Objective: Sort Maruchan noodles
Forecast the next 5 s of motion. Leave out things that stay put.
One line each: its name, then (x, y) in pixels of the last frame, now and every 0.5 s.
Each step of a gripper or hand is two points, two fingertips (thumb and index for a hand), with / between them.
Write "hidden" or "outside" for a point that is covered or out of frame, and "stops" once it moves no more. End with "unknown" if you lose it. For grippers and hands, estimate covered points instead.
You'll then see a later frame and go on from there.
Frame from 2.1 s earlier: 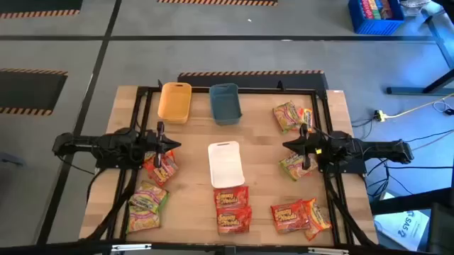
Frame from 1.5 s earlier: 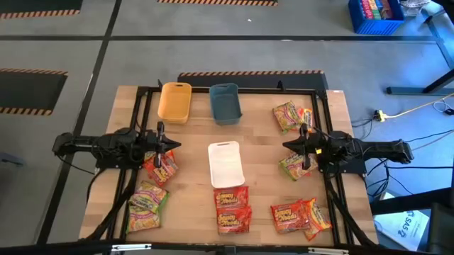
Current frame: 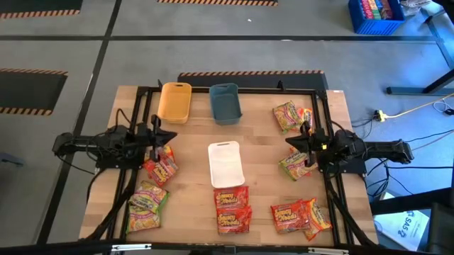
robot's left gripper: (177, 134)/(177, 134) (186, 137)/(186, 137) (203, 153)/(203, 153) (215, 176)/(215, 176) (220, 180)/(219, 183) (217, 199)/(215, 206) (214, 203)/(213, 209) (223, 210)/(221, 218) (221, 206)/(220, 214) (224, 212)/(223, 219) (222, 218)/(222, 220)
robot's right gripper: (285, 140)/(285, 140) (283, 137)/(283, 137) (275, 141)/(275, 141) (259, 156)/(259, 156) (250, 186)/(250, 186) (249, 206)/(248, 201) (248, 216)/(245, 205) (252, 219)/(249, 209) (254, 219)/(251, 208) (252, 216)/(250, 205) (252, 215)/(249, 204)

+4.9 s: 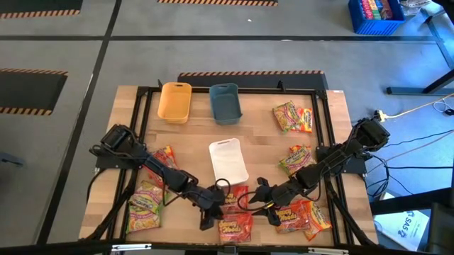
red Saucy Noods packet: (236, 227) (233, 218) (231, 210) (230, 206) (230, 205) (231, 201) (231, 198) (232, 200) (231, 200) (234, 194) (236, 149)
robot's left gripper: (223, 216)/(222, 219) (221, 221)/(221, 221) (219, 207)/(219, 207) (220, 203)/(220, 203) (222, 201)/(222, 201) (224, 199)/(224, 199) (225, 201)/(225, 201) (225, 202)/(225, 202) (226, 199)/(226, 199) (224, 193)/(223, 197) (215, 136)/(217, 145)
robot's right gripper: (252, 215)/(249, 204) (251, 214)/(249, 204) (253, 214)/(250, 203) (251, 206)/(250, 195) (247, 209)/(246, 198) (245, 210)/(244, 199) (241, 197)/(241, 186) (240, 201)/(240, 190) (238, 208)/(236, 199) (238, 203)/(237, 198) (242, 148)/(243, 143)

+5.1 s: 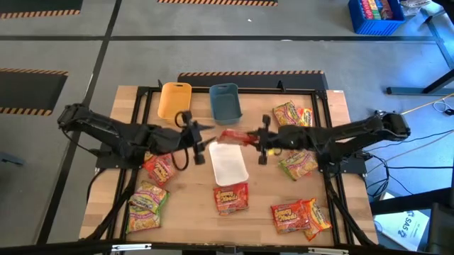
red Saucy Noods packet: (236, 138) (236, 120) (233, 111) (233, 117) (234, 121) (234, 121) (234, 121) (232, 110) (230, 97) (227, 87) (226, 89)
robot's left gripper: (215, 126)/(217, 135) (216, 109)/(219, 117) (213, 91)/(220, 102) (231, 104)/(234, 118) (231, 114)/(232, 127) (228, 116)/(229, 123) (229, 117)/(229, 122) (226, 109)/(227, 114) (223, 82)/(224, 87) (223, 84)/(224, 88) (222, 86)/(223, 90)
robot's right gripper: (242, 141)/(243, 137) (240, 122)/(240, 118) (235, 113)/(236, 109) (236, 123)/(236, 119) (237, 124)/(237, 120) (236, 124)/(237, 120) (236, 124)/(236, 119) (243, 121)/(245, 110) (251, 127)/(252, 115) (253, 131)/(254, 120) (253, 132)/(254, 121)

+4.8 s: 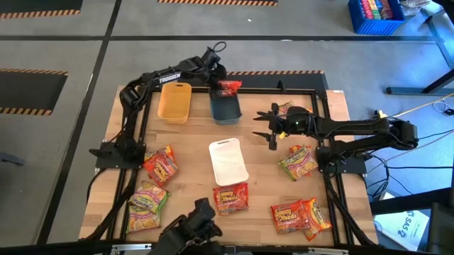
human hand: outside outside (190, 225)/(189, 215) (190, 227)/(187, 216) (190, 228)/(187, 217) (191, 243)/(189, 232) outside outside outside outside outside
robot's left gripper: (223, 86)/(224, 90) (221, 85)/(222, 90) (220, 81)/(222, 88) (219, 81)/(221, 87) (218, 79)/(220, 86) (219, 76)/(222, 84) (221, 89)/(224, 98) (214, 131)/(216, 140) (208, 160)/(207, 170) (205, 176)/(204, 185) (209, 187)/(208, 196)
robot's right gripper: (253, 132)/(254, 121) (253, 134)/(253, 122) (253, 134)/(253, 123) (253, 134)/(253, 123) (252, 134)/(253, 123) (252, 134)/(253, 123) (252, 141)/(252, 130) (252, 156)/(250, 145) (254, 177)/(252, 168) (254, 196)/(256, 188) (248, 200)/(252, 194)

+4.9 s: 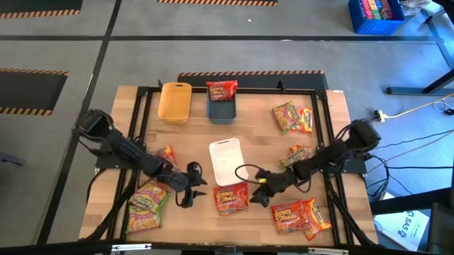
red Saucy Noods packet: (231, 198) (230, 198) (229, 198) (229, 197) (229, 199) (227, 202) (225, 170) (219, 147) (217, 137) (218, 136) (218, 113)
robot's left gripper: (207, 185)/(206, 194) (212, 187)/(212, 195) (215, 189)/(215, 198) (216, 188)/(216, 197) (216, 189)/(215, 198) (210, 189)/(208, 199) (217, 158)/(215, 174) (219, 133)/(220, 147) (215, 131)/(216, 143) (215, 134)/(216, 141) (214, 111)/(215, 117)
robot's right gripper: (249, 201)/(252, 195) (242, 202)/(245, 197) (235, 198)/(238, 192) (230, 201)/(233, 194) (231, 203)/(232, 199) (232, 205)/(231, 199) (227, 173)/(228, 167) (221, 147)/(221, 140) (220, 142)/(220, 135) (220, 144)/(220, 133) (242, 142)/(243, 126)

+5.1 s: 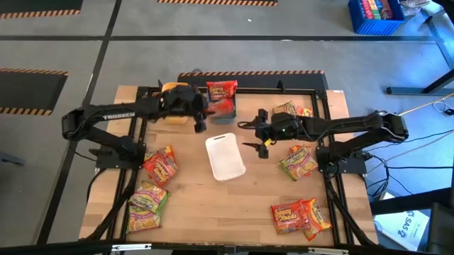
red Saucy Noods packet: (218, 107) (220, 101) stops
robot's left gripper: (214, 106)/(215, 112) (220, 89)/(221, 94) (219, 93)/(220, 97) (218, 97)/(219, 102) (218, 94)/(219, 101) (217, 86)/(218, 94) (203, 93)/(205, 102) (178, 127)/(181, 136) (159, 138)/(163, 145) (154, 148)/(160, 154) (154, 153)/(160, 160)
robot's right gripper: (243, 143)/(243, 127) (245, 148)/(246, 133) (246, 149)/(247, 134) (246, 151)/(246, 136) (246, 151)/(246, 136) (246, 151)/(246, 136) (246, 151)/(246, 136) (246, 152)/(246, 138) stops

